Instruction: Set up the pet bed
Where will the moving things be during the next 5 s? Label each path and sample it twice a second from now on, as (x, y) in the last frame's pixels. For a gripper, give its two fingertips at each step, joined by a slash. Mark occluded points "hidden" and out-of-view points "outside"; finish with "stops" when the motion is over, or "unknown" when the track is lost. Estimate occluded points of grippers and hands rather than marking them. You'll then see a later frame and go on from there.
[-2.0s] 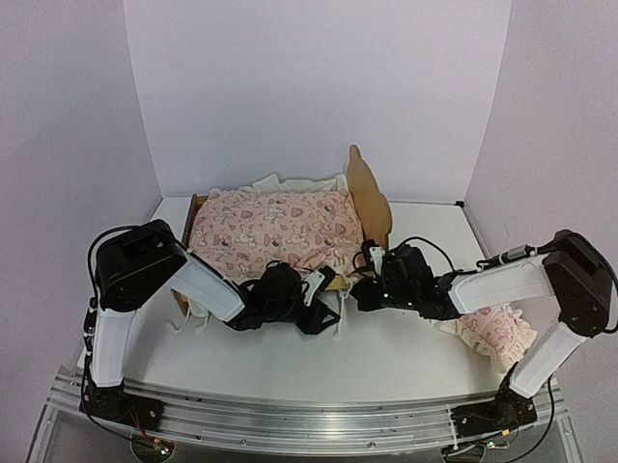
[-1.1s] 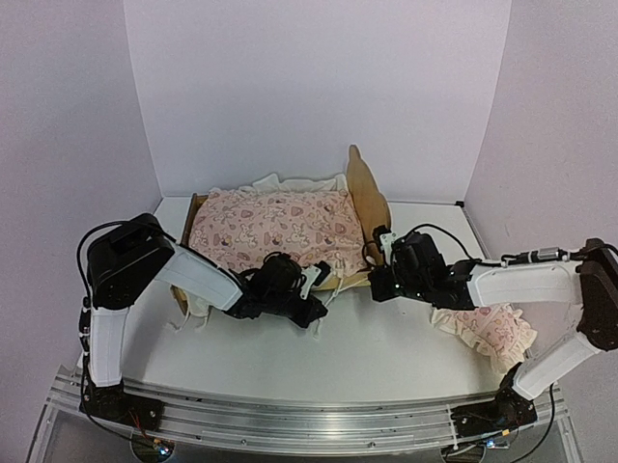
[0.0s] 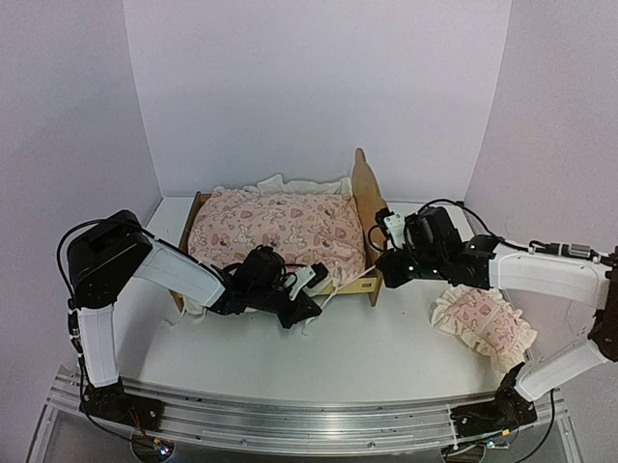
robot's left gripper: (318, 311)/(319, 313) (311, 329)/(313, 335) (257, 273)/(260, 295) (183, 281)/(196, 307) (194, 280)/(196, 283) (182, 265)/(182, 265) (189, 271)/(189, 271) (190, 272)/(190, 272) (190, 271)/(190, 271) (190, 271)/(190, 271) (190, 279)/(195, 300)
robot's right gripper: (378, 264)/(378, 264) (373, 311)/(380, 311) (381, 311)/(394, 311) (337, 282)/(353, 283) (345, 272)/(346, 272) (362, 272)/(363, 272) (372, 270)/(388, 269) (329, 298)/(349, 299) (346, 282)/(346, 282) (357, 284)/(357, 284) (368, 298)/(381, 298)

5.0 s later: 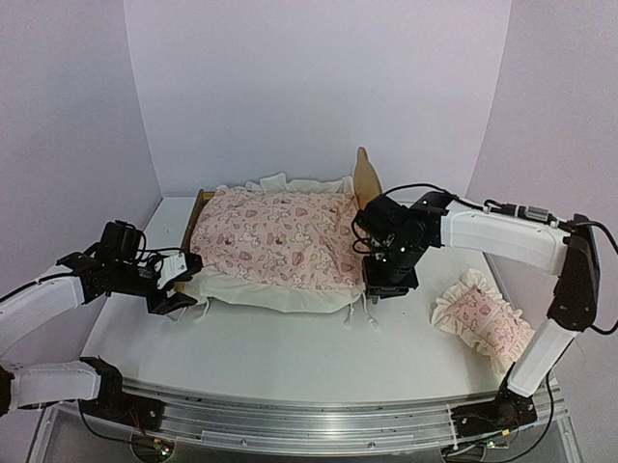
wooden pet bed frame: (288, 242) (288, 242) (288, 242) (291, 245) (294, 254) (289, 261) (286, 260) (284, 263) (284, 269) (276, 265) (271, 264)
pink patterned mattress with white frill and ties: (278, 246) (279, 246) (279, 246) (282, 251) (284, 263) (279, 269) (277, 268) (277, 270) (278, 276) (269, 272) (270, 273)
robot's left gripper: (190, 279)/(195, 301) (195, 247)/(201, 270) (181, 230)/(191, 248) (170, 217)/(183, 234) (179, 234)/(180, 258) (182, 275)/(171, 302) (183, 297)/(178, 307) (225, 332)/(220, 341) (233, 232)/(235, 247) (174, 259)/(181, 269) (193, 303)/(195, 316)
robot's right gripper: (367, 296)/(380, 296) (356, 230)/(377, 229) (385, 199)/(410, 197) (382, 219)/(385, 219) (401, 222)/(403, 221) (359, 197)/(369, 190) (383, 199)/(408, 195) (404, 246)/(427, 253) (389, 274)/(412, 280) (357, 271)/(379, 275) (335, 239)/(355, 244)

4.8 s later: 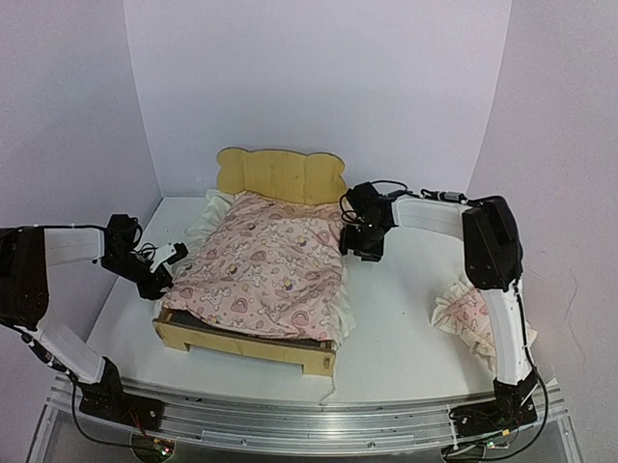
wooden pet bed frame: (265, 259) (280, 270) (284, 268) (284, 267) (278, 265) (272, 264) (267, 265) (263, 270) stops
pink patterned mattress with white frill and ties: (261, 266) (283, 284) (281, 282) (278, 280) (274, 277) (270, 275) stops
robot's left gripper: (175, 283)/(180, 294) (227, 333)/(225, 348) (180, 212)/(192, 232) (169, 184)/(187, 199) (170, 188)/(183, 201) (173, 199)/(178, 203) (153, 222)/(162, 230) (131, 177)/(146, 189) (232, 201)/(237, 223) (274, 273)/(274, 299) (269, 281)/(270, 309)
robot's right gripper: (340, 254)/(360, 259) (336, 230)/(356, 234) (384, 230)/(408, 233) (409, 264)/(432, 271) (402, 286)/(422, 296) (381, 286)/(401, 294) (360, 245)/(379, 250) (374, 236)/(394, 240) (379, 281)/(395, 283) (383, 292)/(387, 292) (376, 274)/(391, 277)

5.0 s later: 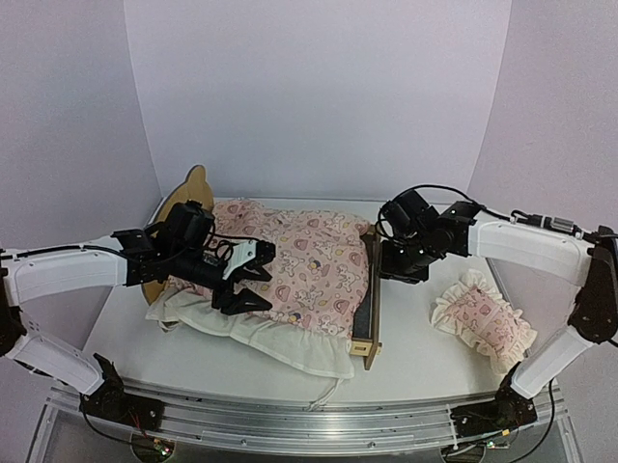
wooden pet bed frame: (259, 269) (259, 266) (249, 259) stops
pink patterned mattress with white frill and ties: (269, 280) (269, 277) (258, 269) (255, 267) (255, 265) (253, 260) (246, 256) stops
robot's left gripper: (270, 280)/(271, 307) (271, 287)/(273, 315) (276, 291)/(277, 321) (310, 291)/(308, 319) (328, 300)/(328, 310) (333, 287)/(333, 287) (308, 249)/(308, 249) (306, 259)/(306, 259) stops
robot's right gripper: (377, 273)/(392, 276) (376, 293)/(380, 294) (353, 271)/(363, 271) (368, 267)/(386, 268) (359, 275)/(375, 277) (353, 282)/(370, 282) (342, 291)/(351, 288) (322, 292)/(327, 290) (339, 268)/(339, 268) (322, 280)/(322, 280) (303, 343)/(308, 337)

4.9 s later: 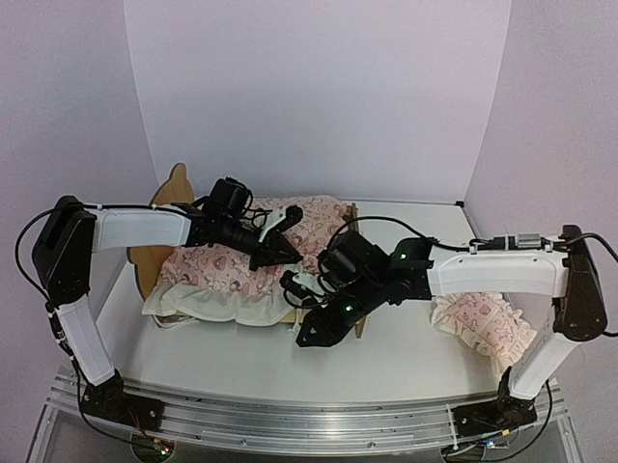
robot's right gripper: (299, 342)/(305, 337) (323, 343)/(329, 336) (295, 278)/(300, 275) (302, 286)/(305, 284) (303, 286)/(304, 286) (324, 252)/(324, 252) (337, 239)/(343, 237) (334, 263)/(348, 256) (321, 287)/(333, 281) (323, 291)/(323, 291) (329, 245)/(329, 245)

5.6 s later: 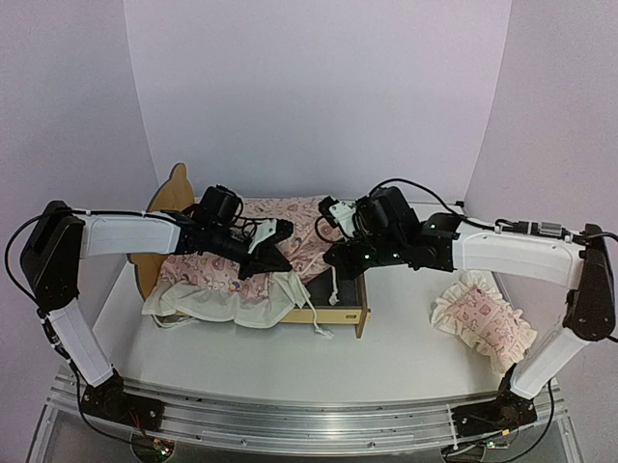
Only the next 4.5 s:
robot's right gripper: (326, 258)/(326, 258) (323, 271)/(323, 271) (328, 286)/(328, 286) (330, 277)/(330, 277) (326, 292)/(337, 287) (337, 304)/(346, 300) (327, 306)/(327, 306) (322, 320)/(324, 319) (319, 313)/(332, 305) (324, 308)/(329, 305)

